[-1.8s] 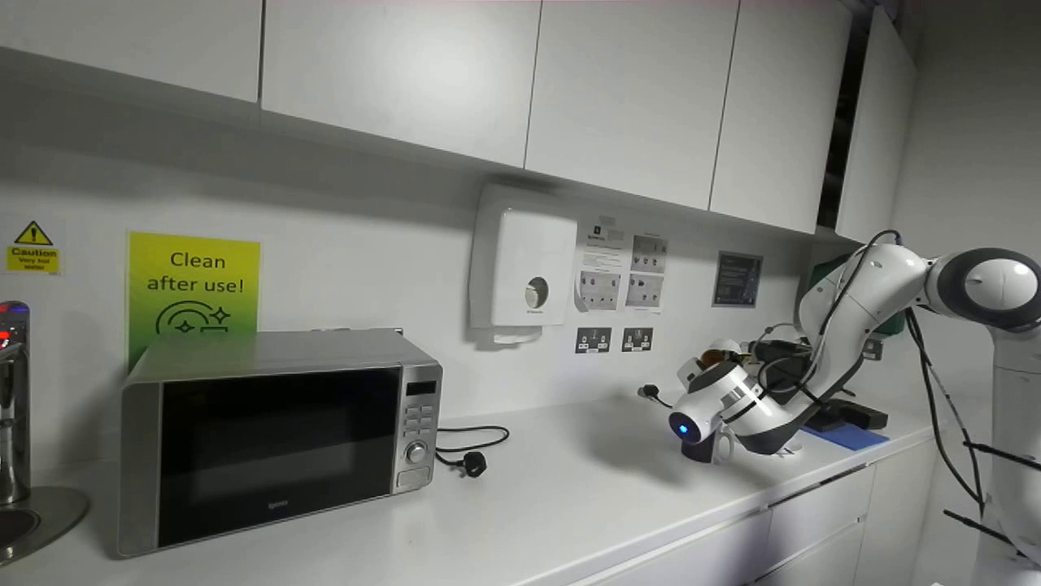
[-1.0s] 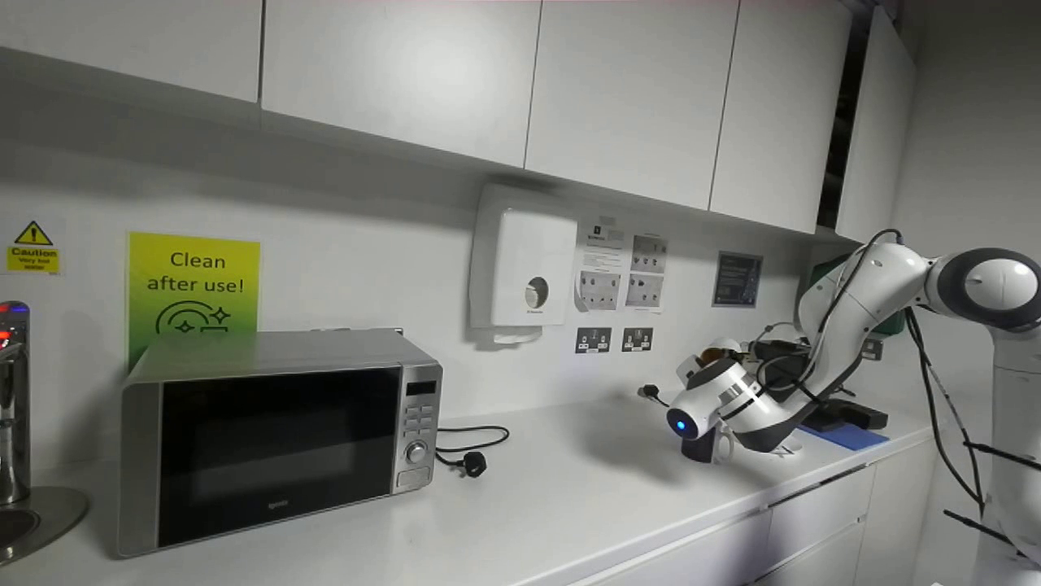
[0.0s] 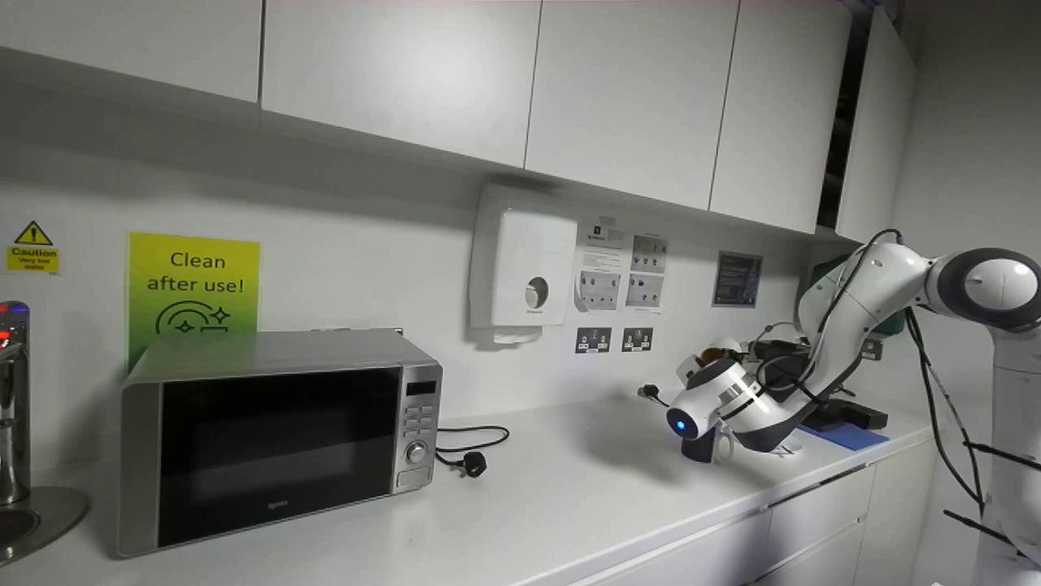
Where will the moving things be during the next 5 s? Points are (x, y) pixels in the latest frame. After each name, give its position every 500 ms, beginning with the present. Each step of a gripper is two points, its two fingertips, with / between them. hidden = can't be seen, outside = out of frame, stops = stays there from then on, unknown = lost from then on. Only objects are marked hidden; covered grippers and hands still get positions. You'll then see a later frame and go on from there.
white mug with yellow handle: (701, 371) (701, 371) (701, 371) (701, 370) (697, 358) hidden hidden hidden hidden (738, 345) (737, 352)
gripper: (740, 357)/(741, 363) (740, 357)/(741, 363) (741, 357)/(741, 363) (741, 357)/(742, 363) (743, 354)/(743, 360) (742, 347)/(741, 353) (740, 338)/(738, 344) (745, 328)/(742, 333) (753, 331)/(750, 337) (758, 341)/(755, 345) (758, 350)/(755, 353)

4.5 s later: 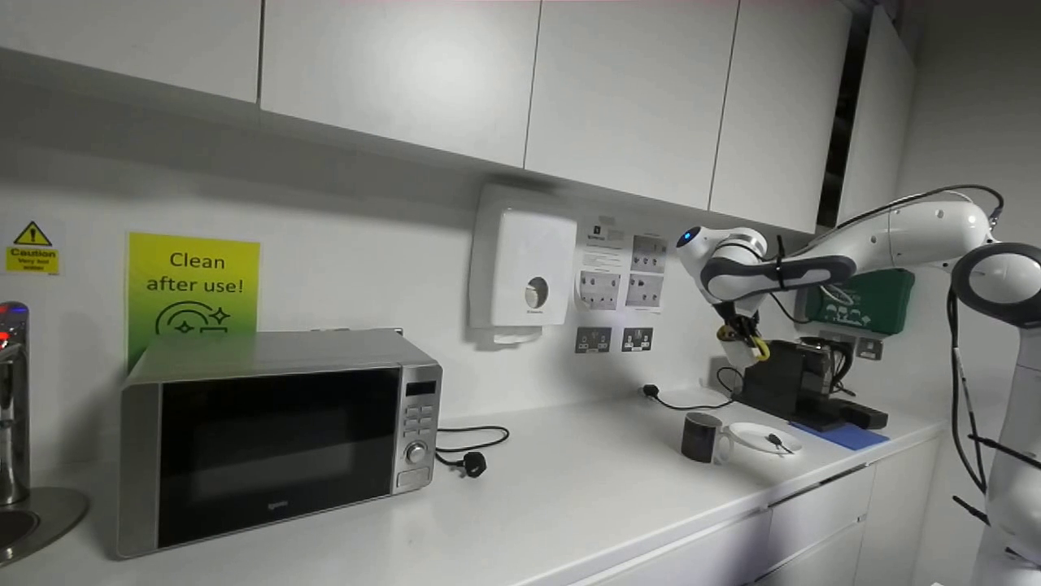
white mug with yellow handle: (738, 345) (736, 352) (735, 359) (733, 366) (727, 374) (723, 383) (719, 392) (714, 400) (713, 409) (713, 417) (712, 424)
gripper: (758, 341)/(755, 346) (758, 350)/(754, 354) (754, 356)/(751, 359) (754, 364)/(750, 366) (749, 371)/(745, 373) (746, 384)/(742, 385) (742, 392)/(739, 393) (733, 399)/(730, 400) (731, 408)/(728, 409) (731, 418)/(728, 419) (732, 424)/(729, 425)

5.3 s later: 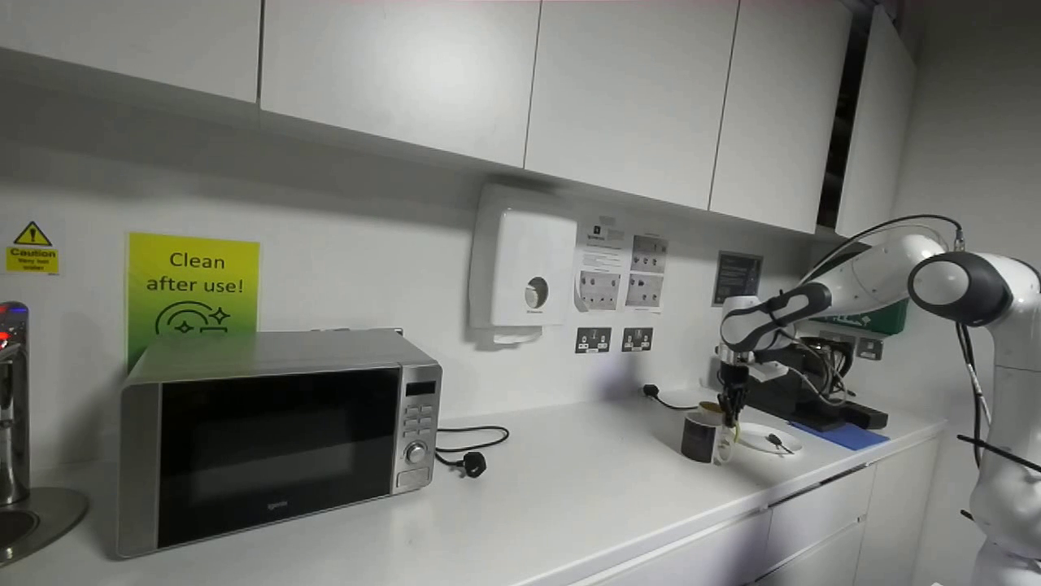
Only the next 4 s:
gripper: (733, 426)/(730, 427) (734, 426)/(730, 429) (739, 420)/(727, 427) (741, 406)/(726, 413) (749, 386)/(734, 393) (755, 366)/(741, 372) (759, 351)/(746, 357) (770, 346)/(757, 352) (777, 343)/(763, 348)

